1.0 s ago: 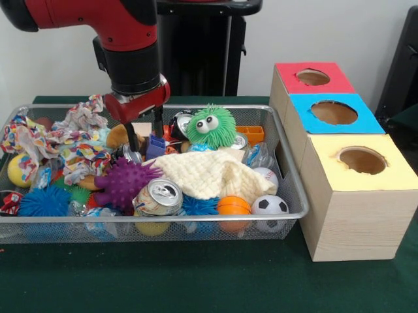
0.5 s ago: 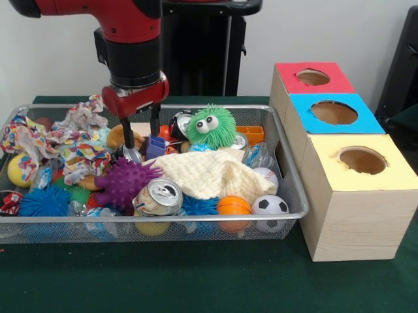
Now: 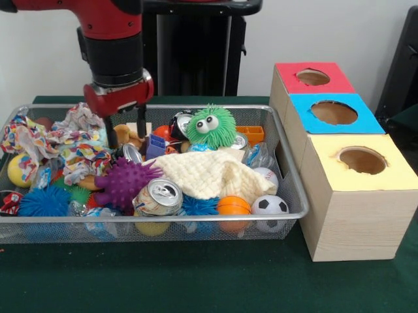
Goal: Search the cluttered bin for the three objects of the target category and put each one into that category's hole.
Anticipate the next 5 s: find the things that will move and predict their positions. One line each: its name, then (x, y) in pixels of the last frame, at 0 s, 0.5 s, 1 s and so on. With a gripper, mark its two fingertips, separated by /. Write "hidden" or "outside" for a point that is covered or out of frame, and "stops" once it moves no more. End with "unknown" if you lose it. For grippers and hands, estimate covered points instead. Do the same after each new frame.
gripper: (138, 141)/(118, 149) (99, 150)/(75, 157) (99, 149)/(75, 157) (99, 139)/(76, 147) (93, 125)/(71, 132) (96, 123)/(74, 129) (112, 126)/(91, 132) (132, 122)/(112, 129) (136, 120)/(117, 126) (145, 122)/(126, 129) (154, 125)/(136, 132)

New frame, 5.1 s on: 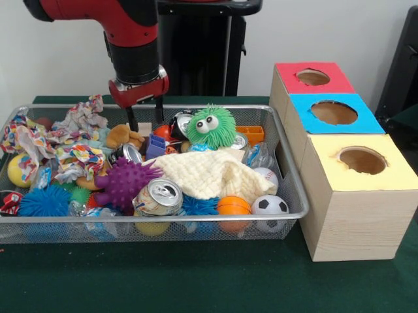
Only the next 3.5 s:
brown and light blue plush toy: (108, 139) (107, 140) (101, 144) (96, 146) (93, 147) (90, 148) (89, 150) (88, 152)
crumpled colorful patterned paper: (80, 162) (80, 162) (79, 162) (77, 165) (76, 165) (74, 168) (71, 172) (69, 175)
gripper: (155, 125)/(137, 133) (155, 127)/(136, 135) (144, 130)/(125, 138) (137, 133)/(117, 140) (134, 132)/(114, 139) (126, 134)/(105, 141) (124, 139)/(103, 147) (123, 146)/(101, 155)

